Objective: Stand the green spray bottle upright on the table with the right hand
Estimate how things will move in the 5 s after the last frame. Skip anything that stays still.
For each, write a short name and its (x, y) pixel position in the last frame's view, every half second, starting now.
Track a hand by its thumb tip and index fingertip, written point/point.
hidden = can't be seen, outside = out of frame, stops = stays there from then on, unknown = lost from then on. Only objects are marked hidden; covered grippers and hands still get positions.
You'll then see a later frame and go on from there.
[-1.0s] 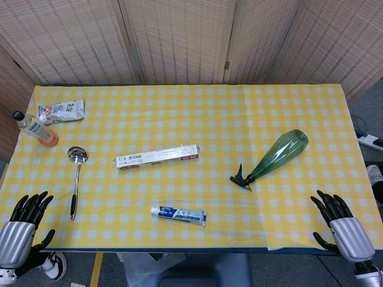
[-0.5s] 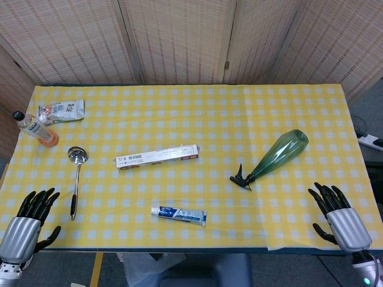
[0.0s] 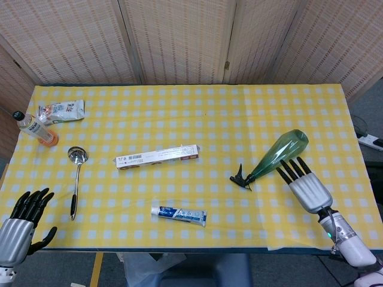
green spray bottle: (277, 155) (277, 155) (277, 155) (275, 154) (254, 158) (256, 146) (254, 154) (248, 158) (250, 152) stops
left robot hand: (55, 227)/(53, 194) (49, 228)/(45, 194) (47, 227)/(42, 193) (47, 229)/(42, 194) stops
right robot hand: (292, 193)/(277, 168) (267, 177)/(254, 157) (262, 176)/(251, 160) (257, 173)/(249, 158) (244, 168)/(242, 153) (259, 146)/(267, 133) (257, 154)/(264, 140) (252, 161)/(254, 142) (255, 163)/(259, 139) (265, 163)/(272, 134) (299, 209)/(305, 170)

